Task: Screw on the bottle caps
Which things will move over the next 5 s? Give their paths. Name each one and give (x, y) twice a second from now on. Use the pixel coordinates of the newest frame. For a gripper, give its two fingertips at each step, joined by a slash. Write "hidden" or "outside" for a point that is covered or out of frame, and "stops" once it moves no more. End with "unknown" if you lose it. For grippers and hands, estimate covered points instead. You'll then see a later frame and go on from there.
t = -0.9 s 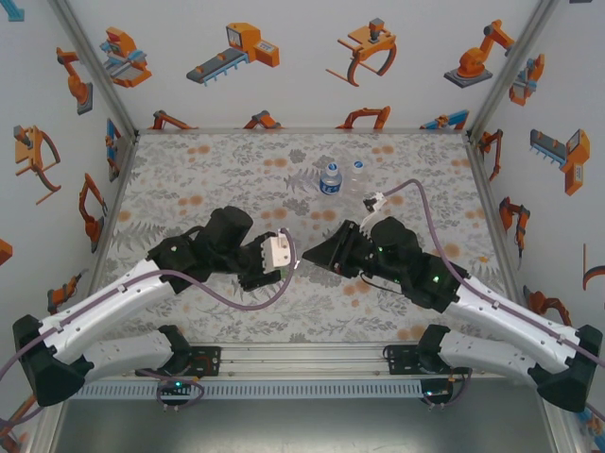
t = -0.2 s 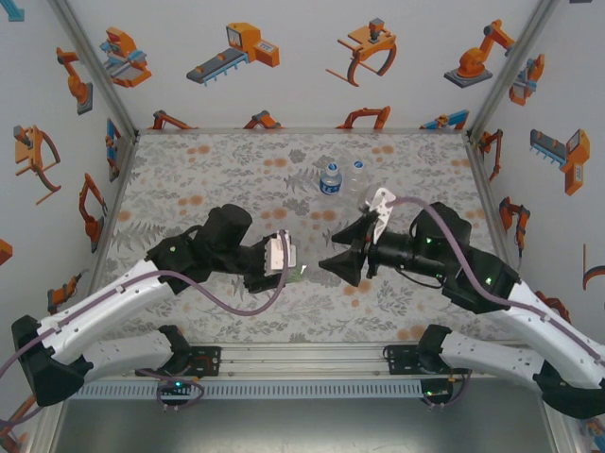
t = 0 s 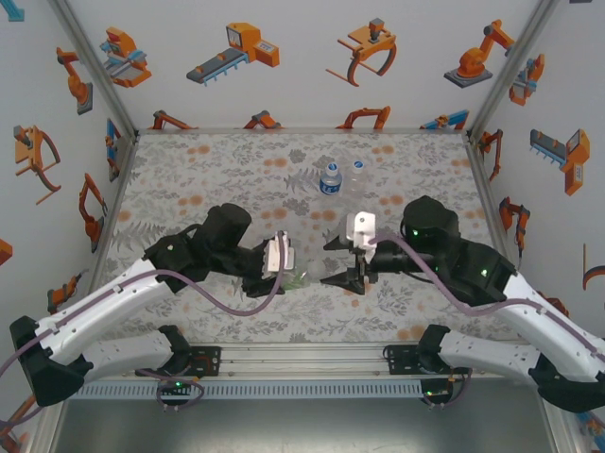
clear bottle with green label: (302, 277) (300, 284) (300, 285) (300, 274) (300, 266) (302, 272) (303, 279) (301, 281) (299, 283) (294, 280) (296, 254)
robot's left gripper: (295, 268)/(294, 288) (295, 276)/(292, 297) (294, 278)/(291, 298) (296, 262)/(296, 283) (301, 255)/(302, 275) (302, 262)/(301, 282) (297, 272)/(295, 292) (296, 274)/(294, 295) (296, 275)/(293, 295) (293, 272)/(291, 292) (281, 243)/(286, 284)
robot's right gripper: (317, 272)/(319, 244) (314, 287)/(310, 265) (311, 284)/(309, 269) (316, 249)/(323, 243) (329, 235)/(337, 239) (327, 235)/(339, 222) (322, 277)/(321, 251) (312, 283)/(309, 262) (310, 278)/(309, 264) (309, 260)/(313, 251) (308, 234)/(316, 228)

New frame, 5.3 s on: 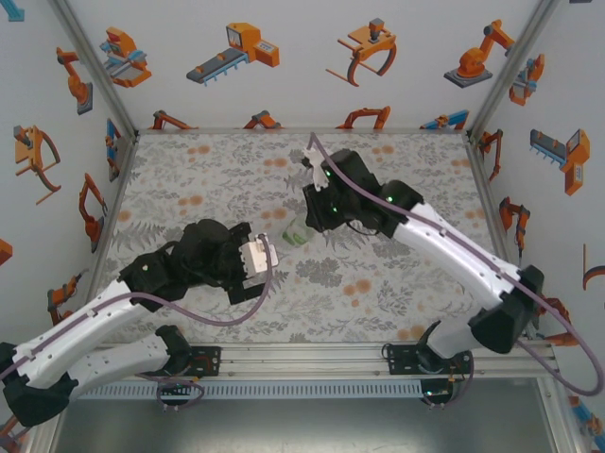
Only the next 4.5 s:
clear bottle with green label: (301, 230) (303, 206) (304, 195) stops
robot's left gripper: (261, 243)/(272, 282) (245, 249)/(258, 287) (247, 250)/(260, 287) (246, 249)/(260, 287) (248, 245)/(263, 282) (243, 224)/(267, 251) (206, 212)/(237, 224) (190, 213)/(221, 219) (182, 213)/(212, 215) (178, 212)/(208, 211)
robot's right gripper: (303, 205)/(313, 200) (300, 175)/(309, 170) (294, 169)/(302, 164) (292, 168)/(305, 161) (295, 166)/(311, 156) (346, 172)/(373, 162) (401, 198)/(436, 200) (414, 216)/(447, 221) (410, 212)/(442, 216) (410, 207)/(441, 212)

